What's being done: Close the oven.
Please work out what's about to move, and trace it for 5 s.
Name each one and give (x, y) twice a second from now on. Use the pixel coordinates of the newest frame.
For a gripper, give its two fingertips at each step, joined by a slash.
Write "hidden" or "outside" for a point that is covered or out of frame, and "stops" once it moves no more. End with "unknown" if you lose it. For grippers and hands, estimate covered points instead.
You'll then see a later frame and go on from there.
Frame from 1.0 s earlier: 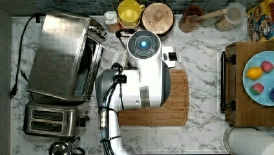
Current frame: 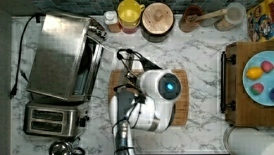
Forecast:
gripper: (140, 83)/(137, 81) (143, 91)/(140, 89) (141, 88)/(139, 87) (142, 91)/(139, 89) (141, 91)/(139, 90) (135, 91)/(133, 90) (133, 91)/(130, 90) (130, 88)/(128, 87) (129, 88)/(127, 87) (128, 87)/(126, 87) (128, 87)/(125, 86)

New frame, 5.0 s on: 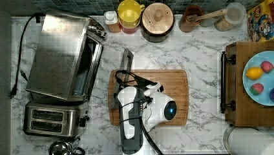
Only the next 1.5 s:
toaster oven glass door: (110, 76) (107, 75) (98, 72) (89, 69)
gripper: (128, 87)/(125, 86) (124, 85)/(121, 85) (116, 82)/(113, 81) (93, 71)/(90, 70)

